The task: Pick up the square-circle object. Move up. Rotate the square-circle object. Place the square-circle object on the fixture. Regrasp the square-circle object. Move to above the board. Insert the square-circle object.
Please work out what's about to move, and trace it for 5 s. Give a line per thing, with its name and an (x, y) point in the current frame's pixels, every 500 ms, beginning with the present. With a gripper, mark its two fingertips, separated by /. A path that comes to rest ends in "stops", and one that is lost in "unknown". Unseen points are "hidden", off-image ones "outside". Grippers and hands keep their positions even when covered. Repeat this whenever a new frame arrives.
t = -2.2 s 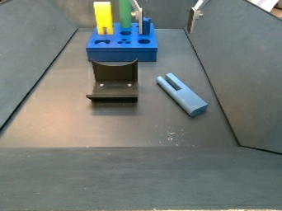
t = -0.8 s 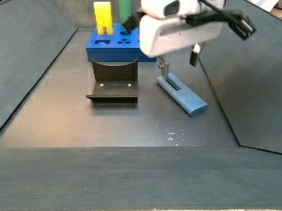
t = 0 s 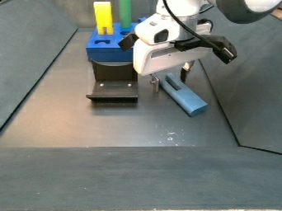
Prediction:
light blue square-circle object: (183, 95) (184, 96) (186, 96) (186, 92) (193, 82) (198, 81) (189, 81) (179, 81) (167, 81) (160, 76) (160, 72)
gripper: (158, 89)/(181, 81) (164, 87)/(174, 83) (167, 89)/(177, 85) (165, 86)/(176, 82) (168, 74)/(179, 70) (174, 70)/(188, 66) (172, 70)/(188, 69) (172, 68)/(189, 71) (173, 67)/(188, 72) (174, 66)/(186, 73) (177, 65)/(184, 74)

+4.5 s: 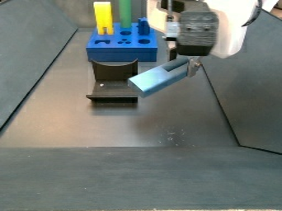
light blue square-circle object: (160, 76) (160, 72) (159, 68) (160, 64) (165, 62) (171, 60) (177, 58) (178, 64) (176, 76) (174, 87) (174, 87)
gripper: (174, 66)/(186, 73) (177, 65)/(184, 74) (179, 65)/(181, 74) (182, 66)/(178, 73) (185, 66)/(175, 73) (187, 67)/(173, 71) (188, 69)/(172, 70) (188, 74)/(172, 75) (185, 89)/(170, 90) (190, 98)/(159, 99) (193, 85)/(160, 86)

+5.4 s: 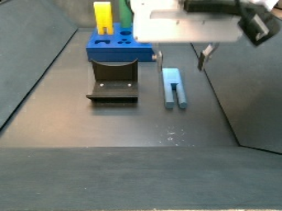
gripper: (197, 70)/(161, 71) (197, 65)/(164, 71) (192, 63)/(168, 75) (187, 61)/(174, 78) (181, 60)/(180, 79) (176, 60)/(187, 79) (170, 61)/(193, 78) (166, 63)/(197, 76) (163, 66)/(199, 73) (163, 68)/(199, 70) (163, 76)/(198, 76)

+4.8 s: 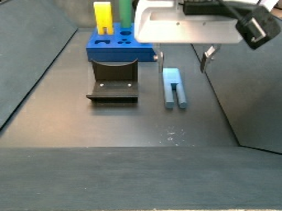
light blue square-circle object: (174, 87) (174, 87) (175, 81) (176, 75) (178, 66) (181, 45) (184, 25) (167, 23) (150, 24) (135, 23) (123, 12)
gripper: (163, 71)/(199, 71) (162, 86)/(196, 86) (160, 98)/(192, 99) (169, 93)/(183, 93) (170, 78)/(186, 79) (173, 59)/(190, 59) (177, 35)/(195, 36) (158, 36)/(176, 36) (140, 36)/(157, 37) (126, 36)/(143, 37) (114, 30)/(133, 30)

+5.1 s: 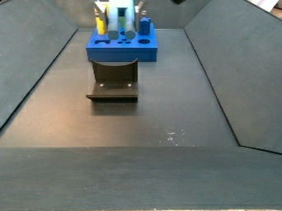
light blue square-circle object: (121, 10) (113, 5) (114, 20) (114, 49) (114, 65) stops
gripper: (112, 29)/(131, 29) (104, 28)/(122, 27) (106, 44)/(123, 44) (107, 68)/(122, 68) (101, 86)/(127, 85) (95, 72)/(128, 72) (91, 50)/(128, 49) (112, 53)/(148, 52) (134, 53)/(170, 53) (143, 49)/(174, 53) (146, 45)/(172, 50)

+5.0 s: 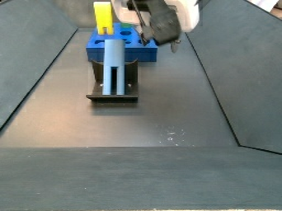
light blue square-circle object: (114, 67) (114, 67) (114, 67) (114, 67) (114, 67) (114, 67) (114, 67) (114, 67) (114, 67) (114, 67) (118, 61)
gripper: (146, 45)/(172, 50) (148, 47)/(169, 51) (150, 50)/(164, 49) (154, 53)/(160, 43) (158, 54)/(159, 42) (158, 55)/(160, 42) (153, 53)/(156, 41) (140, 54)/(140, 41) (130, 54)/(128, 41) (123, 54)/(118, 42) (119, 50)/(117, 44)

